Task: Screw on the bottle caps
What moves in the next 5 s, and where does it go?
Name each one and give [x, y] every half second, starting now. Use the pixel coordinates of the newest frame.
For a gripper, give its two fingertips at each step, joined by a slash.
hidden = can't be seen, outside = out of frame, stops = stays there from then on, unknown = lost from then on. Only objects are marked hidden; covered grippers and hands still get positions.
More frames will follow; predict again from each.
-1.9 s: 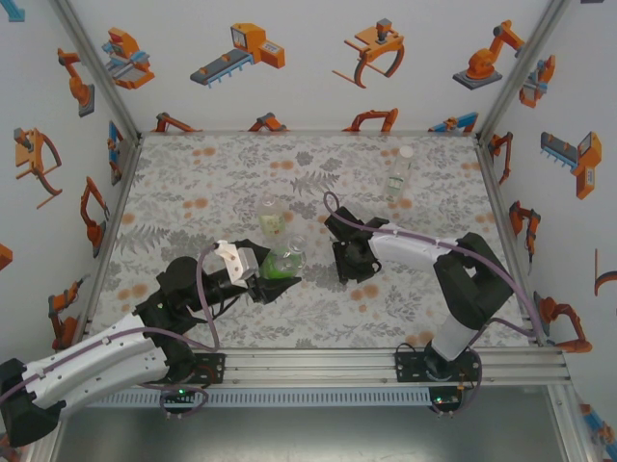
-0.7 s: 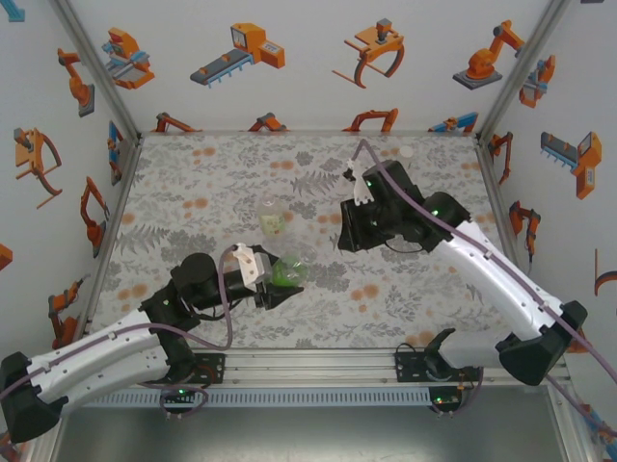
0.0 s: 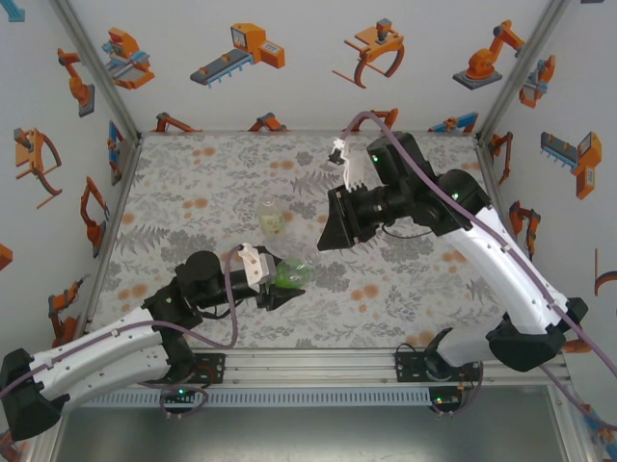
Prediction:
clear bottle with green label: [294, 271] [294, 272] [297, 274] [298, 277] [299, 279] [300, 280] [302, 285] [304, 290] [303, 289] [300, 287] [297, 284]
white bottle cap: [319, 250] [312, 258] [314, 262] [317, 263] [320, 264] [323, 265] [326, 272] [329, 279] [325, 279] [319, 278] [313, 276]
robot's left gripper: [300, 264]/[305, 285] [302, 264]/[307, 285] [305, 265]/[309, 286] [306, 269]/[310, 290] [307, 270]/[311, 291] [309, 274]/[311, 295] [313, 285]/[312, 306] [315, 287]/[313, 309] [317, 290]/[314, 311] [310, 282]/[311, 303] [306, 276]/[309, 296]
robot's right gripper: [313, 225]/[322, 221] [305, 234]/[313, 230] [306, 238]/[315, 233] [306, 246]/[313, 239] [308, 254]/[312, 243] [311, 261]/[313, 247] [316, 277]/[315, 262] [319, 284]/[316, 268] [319, 288]/[315, 273] [309, 273]/[311, 260] [301, 253]/[310, 248]

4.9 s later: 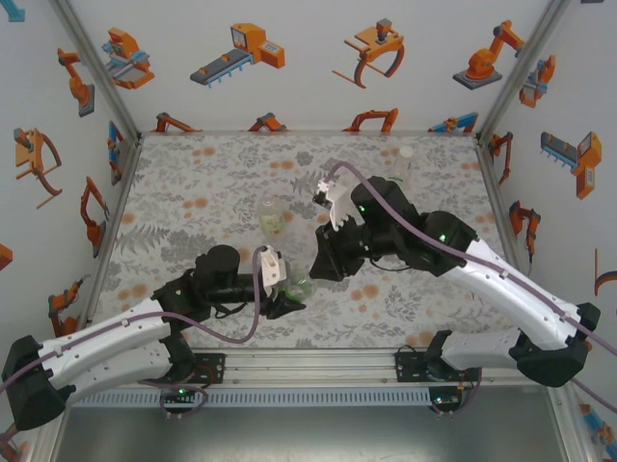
clear bottle with green label: [298, 285] [294, 281] [293, 271] [261, 264] [234, 266] [225, 272] [227, 272] stops
white bottle cap: [314, 277] [308, 273] [320, 279] [344, 277] hidden hidden hidden hidden hidden hidden hidden
robot's left gripper: [307, 278]/[310, 298] [303, 273]/[308, 293] [302, 262]/[308, 281] [270, 245]/[281, 263] [235, 255]/[249, 273] stops
robot's right gripper: [303, 256]/[311, 249] [304, 248]/[315, 248] [315, 254]/[326, 254] [344, 246]/[355, 248] [337, 277]/[348, 276] [337, 274]/[347, 273] [338, 269]/[356, 266] [337, 262]/[354, 260] [340, 267]/[355, 266] stops

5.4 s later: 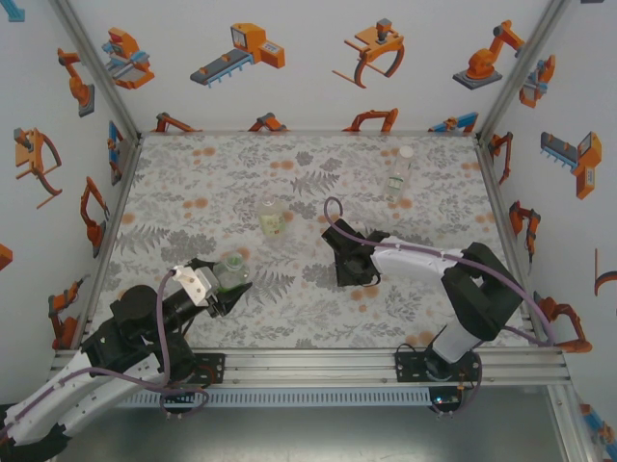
clear bottle with green label: [230, 272] [234, 272] [245, 275] [262, 279] [279, 282] [287, 280] [288, 279] [288, 280] [288, 280] [285, 280] [274, 276]
white bottle cap: hidden hidden hidden hidden [312, 249] [308, 252] [309, 260] [310, 263] [307, 262] [308, 263] [320, 267]
robot's left gripper: [235, 260]/[248, 278] [236, 260]/[249, 278] [253, 264]/[264, 282] [262, 267]/[272, 285] [289, 275]/[294, 294] [296, 273]/[301, 292] [296, 272]/[301, 291] [296, 274]/[301, 292] [296, 275]/[301, 294] [294, 274]/[299, 293] [273, 260]/[283, 278]
robot's right gripper: [341, 269]/[353, 268] [342, 267]/[353, 267] [339, 249]/[350, 249] [327, 253]/[338, 252] [309, 230]/[316, 227] [304, 235]/[310, 232] [303, 244]/[309, 242] [306, 245]/[313, 243] [302, 244]/[309, 242] [300, 245]/[308, 243] [323, 237]/[334, 236]

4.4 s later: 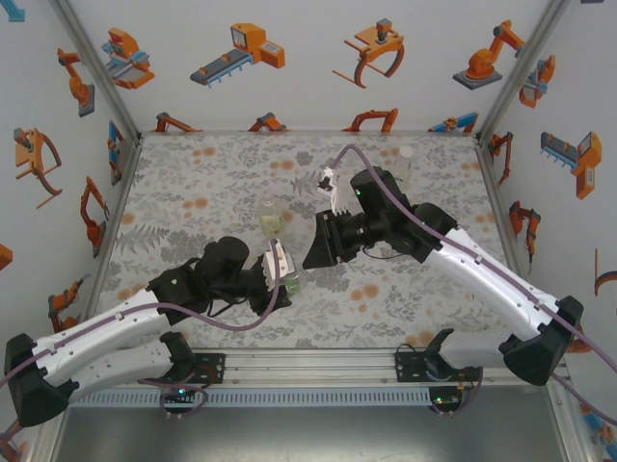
clear bottle with green label: [287, 281] [277, 277] [266, 273] [258, 272] [253, 274] [250, 274] [252, 274] [254, 274] [276, 280] [287, 294] [291, 298]
white bottle cap: [306, 263] [318, 266] [330, 270] [337, 272] [337, 272] [337, 272] [337, 272] [337, 272] [337, 272] hidden hidden
translucent bottle cap: [299, 246] [299, 246] [299, 246] [299, 246] [299, 246] [299, 246] hidden hidden [322, 253] [321, 269] [313, 284]
robot's left gripper: [294, 276]/[300, 294] [279, 261]/[287, 280] [263, 259]/[274, 277] [261, 261]/[272, 279] [256, 261]/[267, 279] [253, 262]/[264, 280] [254, 262]/[265, 280] [257, 263]/[268, 280] [281, 270]/[288, 289] [297, 286]/[299, 307] [303, 294]/[301, 315]
robot's right gripper: [300, 246]/[307, 243] [318, 232]/[328, 231] [331, 262]/[341, 260] [323, 249]/[338, 247] [299, 233]/[313, 231] [298, 238]/[310, 236] [299, 238]/[311, 235] [308, 238]/[319, 235] [316, 235]/[324, 229] [317, 268]/[316, 253] [310, 285]/[306, 269]

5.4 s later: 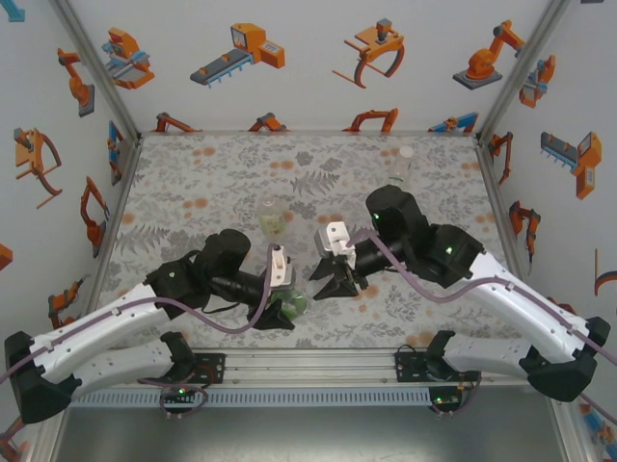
clear bottle with green label: [292, 301] [290, 302] [287, 287] [283, 272] [286, 269] [295, 290] [295, 292] [294, 291] [289, 284] [286, 272] [291, 281]
translucent bottle cap: [312, 289] [312, 290] [304, 276] [296, 262] [299, 257] [312, 276] [313, 280] [312, 280] [306, 270] [300, 260] [307, 269]
robot's left gripper: [304, 299]/[301, 319] [302, 300]/[300, 320] [297, 291]/[297, 311] [287, 267]/[292, 286] [297, 263]/[302, 283] [303, 285]/[303, 306] [305, 288]/[304, 309] [304, 289]/[303, 309] [294, 277]/[297, 297] [292, 264]/[298, 284] [303, 275]/[305, 296]
robot's right gripper: [308, 292]/[303, 276] [305, 293]/[302, 277] [299, 279]/[300, 265] [299, 241]/[307, 242] [300, 231]/[316, 229] [309, 276]/[311, 253] [307, 287]/[304, 267] [306, 285]/[303, 268] [299, 258]/[305, 250] [308, 237]/[316, 240] [316, 248]/[328, 230]

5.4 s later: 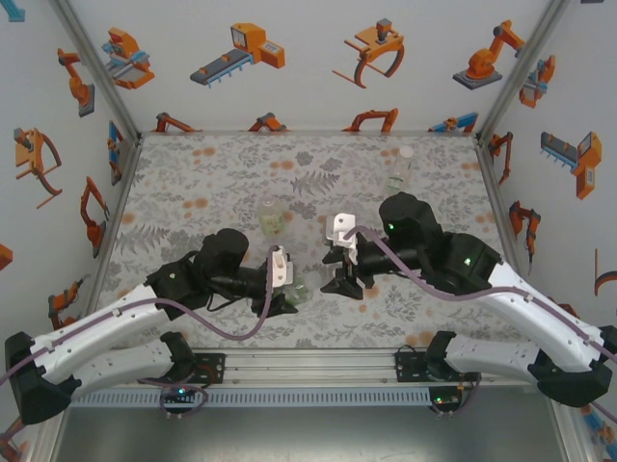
clear bottle with green label: [296, 289] [296, 291] [294, 288] [287, 274] [283, 260] [283, 260] [284, 260] [291, 256] [325, 230] [350, 206] [341, 191]
translucent bottle cap: [312, 276] [313, 280] [310, 279] [302, 266] [300, 251] hidden hidden hidden hidden hidden hidden
robot's left gripper: [305, 284]/[305, 305] [307, 286]/[306, 307] [305, 285]/[304, 306] [291, 261]/[297, 281] [292, 249]/[300, 268] [293, 251]/[301, 271] [294, 253]/[302, 273] [294, 253]/[302, 273] [279, 241]/[293, 273] [269, 247]/[285, 278] [265, 247]/[281, 278]
robot's right gripper: [313, 281]/[314, 256] [306, 285]/[304, 265] [303, 280]/[302, 264] [303, 244]/[311, 240] [307, 232]/[315, 234] [300, 231]/[312, 233] [298, 230]/[312, 231] [301, 232]/[311, 232] [344, 197]/[355, 197] [349, 175]/[360, 173] [334, 160]/[345, 157]

